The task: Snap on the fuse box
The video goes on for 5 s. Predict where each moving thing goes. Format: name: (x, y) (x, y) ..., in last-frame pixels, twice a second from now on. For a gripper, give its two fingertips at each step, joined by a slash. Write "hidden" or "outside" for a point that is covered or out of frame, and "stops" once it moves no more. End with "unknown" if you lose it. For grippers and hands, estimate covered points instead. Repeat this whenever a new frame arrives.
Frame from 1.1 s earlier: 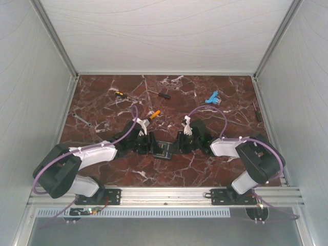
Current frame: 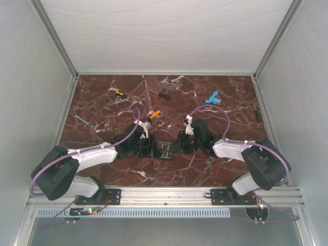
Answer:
black fuse box with clear cover: (163, 150) (163, 150) (163, 150) (163, 150) (163, 150) (164, 150) (164, 151) (163, 154) (162, 156) (164, 157) (167, 157)
right gripper: (170, 149)/(171, 151) (171, 150)/(172, 152) (171, 150)/(172, 152) (171, 150)/(172, 153) (170, 151)/(171, 154) (170, 152)/(171, 155) (170, 153)/(171, 156) (172, 147)/(173, 150) (168, 143)/(169, 146) (163, 146)/(165, 148) (165, 143)/(166, 145)

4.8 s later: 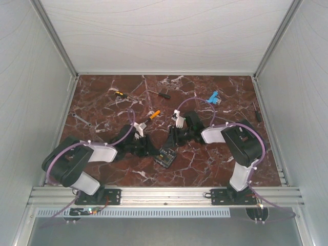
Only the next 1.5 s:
left gripper: (160, 152)/(159, 155) (160, 152)/(159, 155) (145, 138)/(143, 143) (120, 127)/(120, 134)
right gripper: (163, 146)/(165, 149) (167, 139)/(169, 142) (191, 130)/(197, 134) (211, 129)/(220, 133)

